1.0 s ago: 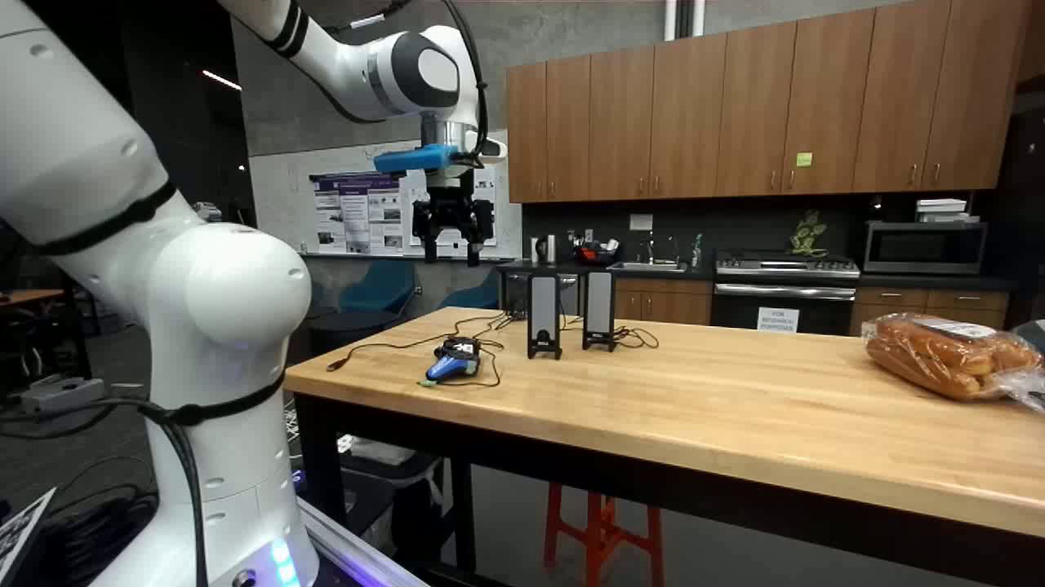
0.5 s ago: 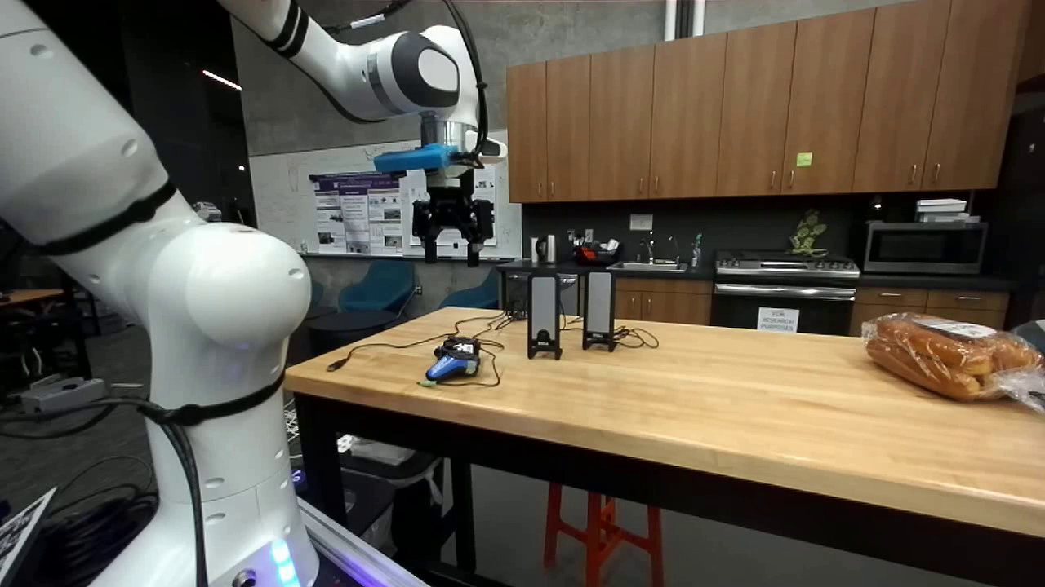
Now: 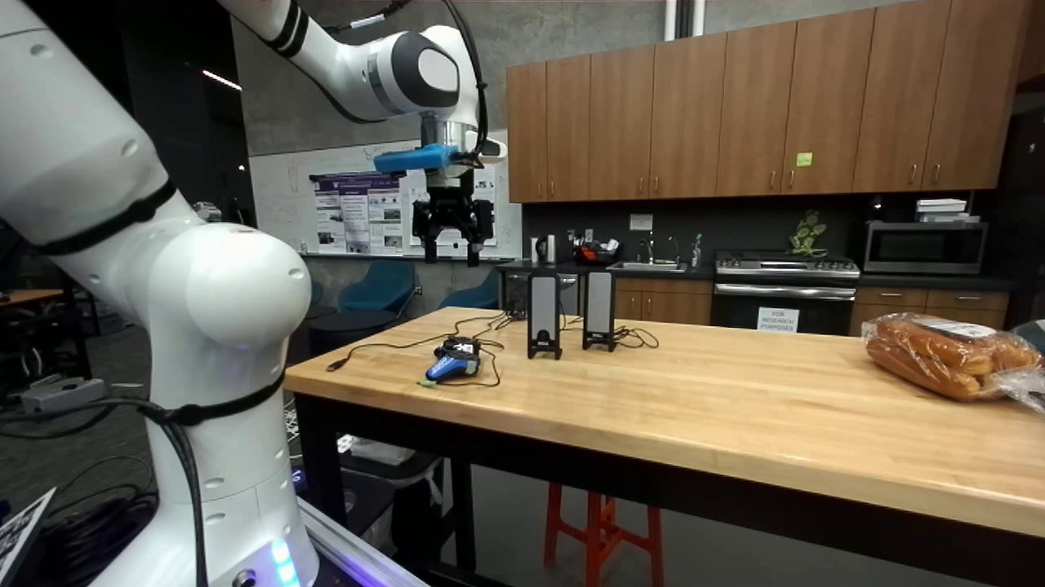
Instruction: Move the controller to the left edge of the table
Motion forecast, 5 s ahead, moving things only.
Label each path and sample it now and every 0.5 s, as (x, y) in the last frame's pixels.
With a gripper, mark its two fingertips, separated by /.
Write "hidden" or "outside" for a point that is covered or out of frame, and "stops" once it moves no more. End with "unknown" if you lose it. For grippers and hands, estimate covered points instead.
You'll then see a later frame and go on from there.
blue and black game controller: (454, 360) (454, 360) (454, 360) (454, 360) (454, 360) (454, 360) (454, 360) (454, 360) (455, 360) (453, 357) (448, 339)
gripper: (472, 270)/(433, 266) (484, 273)/(441, 273) (491, 284)/(444, 288) (477, 303)/(430, 306) (474, 319)/(428, 320) (477, 335)/(430, 336) (477, 349)/(431, 349) (479, 355)/(433, 355) (472, 362)/(441, 363) (470, 360)/(441, 360) (465, 341)/(436, 342)

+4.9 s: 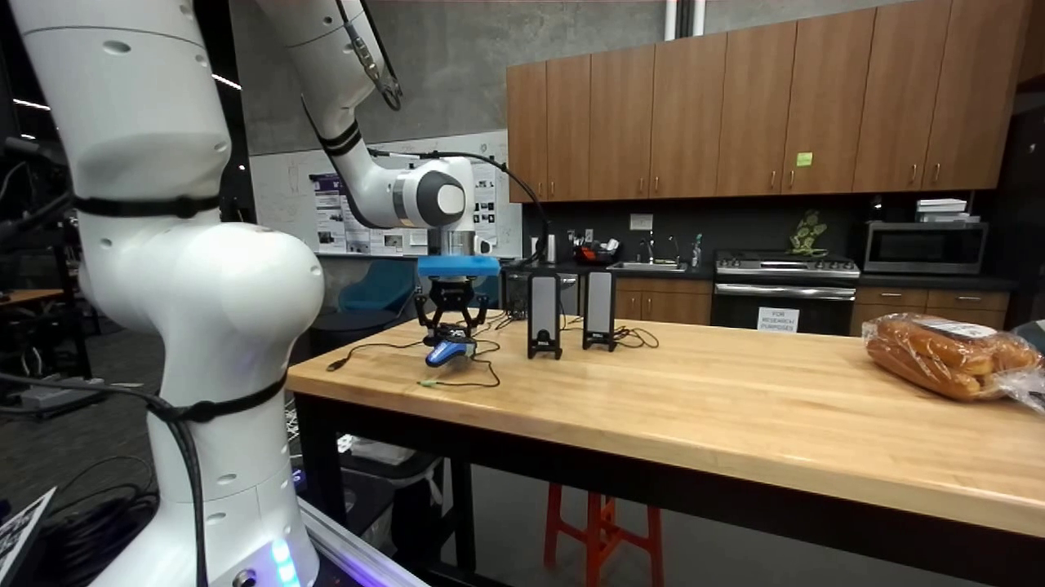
blue and black game controller: (451, 346) (441, 322) (424, 307) (411, 300) (407, 303) (404, 311) (405, 322) stops
gripper: (467, 348)/(438, 349) (458, 324)/(431, 325) (442, 306)/(416, 306) (430, 302)/(407, 301) (425, 306)/(405, 304) (420, 314)/(401, 311) (419, 326)/(402, 323) (424, 326)/(405, 323) (434, 321)/(407, 317) (438, 306)/(409, 305) (446, 297)/(414, 298)

